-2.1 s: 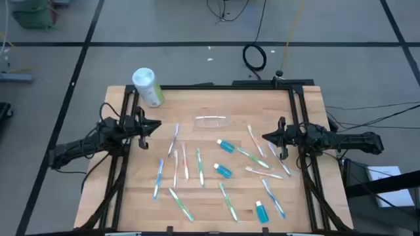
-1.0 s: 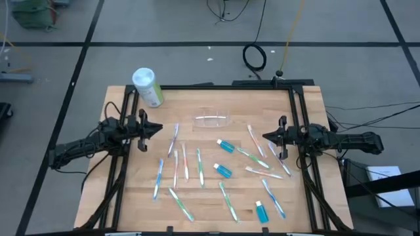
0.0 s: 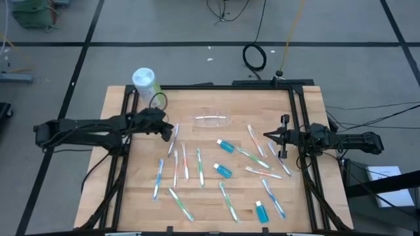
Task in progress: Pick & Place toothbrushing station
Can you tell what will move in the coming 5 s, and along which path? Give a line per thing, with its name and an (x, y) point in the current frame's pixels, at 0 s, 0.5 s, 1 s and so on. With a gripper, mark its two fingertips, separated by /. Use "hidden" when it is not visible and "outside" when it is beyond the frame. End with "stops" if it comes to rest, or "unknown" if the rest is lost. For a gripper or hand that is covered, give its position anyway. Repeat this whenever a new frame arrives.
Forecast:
purple toothbrush: (173, 140) (173, 140) (175, 140) (175, 140) (175, 140) (175, 140) (174, 139) (175, 132) (186, 117) (201, 100) (202, 104)
robot's left gripper: (173, 126)/(174, 127) (175, 131)/(176, 131) (178, 132)/(179, 133) (182, 132)/(183, 133) (185, 131)/(185, 132) (177, 129)/(181, 132) (178, 132)/(182, 134) (181, 130)/(181, 131) (190, 101)/(191, 102) (203, 94)/(204, 95) (204, 98)/(205, 99)
robot's right gripper: (263, 135)/(263, 135) (263, 135)/(263, 135) (264, 134)/(264, 134) (264, 135)/(264, 135) (263, 135)/(263, 135) (263, 135)/(263, 135) (264, 134)/(264, 134) (259, 133)/(259, 133) (252, 130)/(252, 130) stops

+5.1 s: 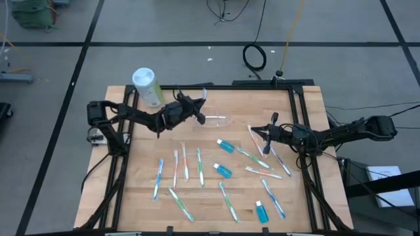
small blue mouthwash bottle: (226, 146) (226, 146) (226, 146) (226, 146) (226, 145) (226, 144) (225, 145) (224, 145) (218, 133) (212, 122) hidden
robot's left gripper: (204, 100)/(205, 100) (198, 99)/(202, 103) (200, 109)/(202, 114) (208, 135)/(208, 141) (221, 144)/(220, 150) (220, 140)/(219, 145) (218, 140)/(216, 146) (219, 144)/(217, 147) (210, 131)/(208, 133) (203, 108)/(200, 109) (208, 102)/(205, 103)

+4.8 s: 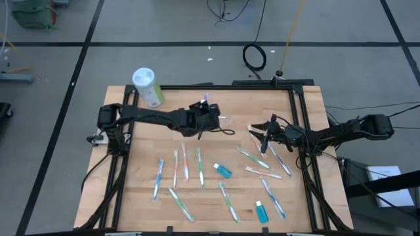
purple toothbrush: (280, 159) (280, 159) (280, 159) (280, 159) (280, 159) (280, 159) (280, 159) (280, 159) (280, 159) hidden (251, 134)
robot's left gripper: (205, 101)/(202, 101) (208, 104)/(204, 103) (204, 107)/(201, 107) (207, 110)/(201, 110) (212, 111)/(207, 112) (208, 98)/(207, 104) (177, 92)/(180, 100) (183, 109)/(185, 115) (185, 113)/(187, 119) stops
robot's right gripper: (250, 131)/(251, 127) (250, 131)/(251, 127) (250, 131)/(251, 127) (250, 131)/(251, 127) (250, 131)/(251, 127) (250, 131)/(251, 127) (237, 135)/(239, 130) (258, 143)/(262, 139) (272, 150)/(275, 147) (270, 149)/(271, 149) (241, 124)/(241, 124)

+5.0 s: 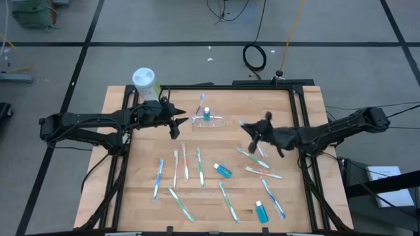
purple toothbrush: (251, 134) (231, 120) (219, 112) (219, 109) (218, 106) (217, 106) stops
robot's left gripper: (186, 112)/(188, 118) (186, 112)/(188, 118) (186, 112)/(188, 118) (186, 112)/(188, 118) (186, 112)/(188, 118) (186, 113)/(189, 119) (188, 118)/(190, 124) (192, 146)/(192, 153) (192, 152)/(194, 158) (194, 150)/(195, 156) (189, 150)/(191, 156)
robot's right gripper: (241, 124)/(241, 124) (223, 111)/(224, 111) (216, 102)/(217, 101) (218, 102)/(219, 101) (217, 102)/(222, 98) (223, 113)/(228, 105) (238, 126)/(242, 118) (237, 132)/(240, 124) stops

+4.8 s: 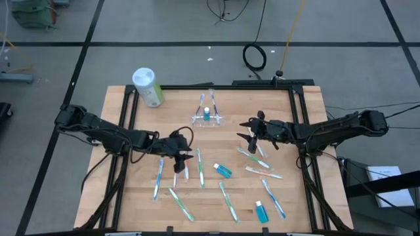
pink toothbrush: (175, 169) (175, 169) (175, 169) (175, 169) (178, 161) (185, 129) (192, 105) (199, 109) stops
robot's left gripper: (192, 150)/(193, 156) (179, 150)/(182, 156) (173, 155)/(178, 158) (174, 160)/(179, 163) (182, 153)/(183, 154) (192, 125)/(193, 126) (193, 95)/(193, 96) (197, 103)/(197, 103) (197, 108)/(199, 110) (193, 103)/(197, 106) (195, 108)/(198, 110)
robot's right gripper: (237, 132)/(240, 124) (238, 133)/(240, 126) (238, 133)/(240, 126) (238, 133)/(241, 126) (238, 133)/(240, 126) (238, 133)/(240, 126) (237, 133)/(240, 125) (237, 133)/(240, 126) (246, 138)/(250, 132) (251, 139)/(256, 134) (253, 136)/(253, 135)

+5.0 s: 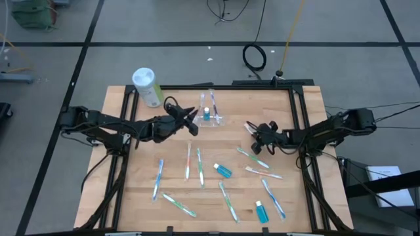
orange toothbrush: (255, 138) (244, 121) (240, 128) (231, 123) (215, 101) (216, 103) (217, 104) stops
robot's left gripper: (195, 108)/(198, 110) (200, 120)/(203, 123) (200, 123)/(203, 126) (201, 122)/(203, 125) (201, 123)/(203, 126) (201, 125)/(203, 128) (201, 128)/(203, 131) (201, 128)/(203, 131) (202, 133)/(204, 137) (202, 141)/(203, 144) (188, 152)/(192, 156)
robot's right gripper: (253, 136)/(253, 135) (241, 118)/(241, 118) (238, 123)/(238, 123) (228, 125)/(228, 124) (213, 99)/(214, 98) (213, 99)/(213, 98) (212, 103)/(213, 102) (215, 108)/(218, 106) (214, 118)/(220, 114) (219, 140)/(222, 134) (232, 152)/(234, 146)

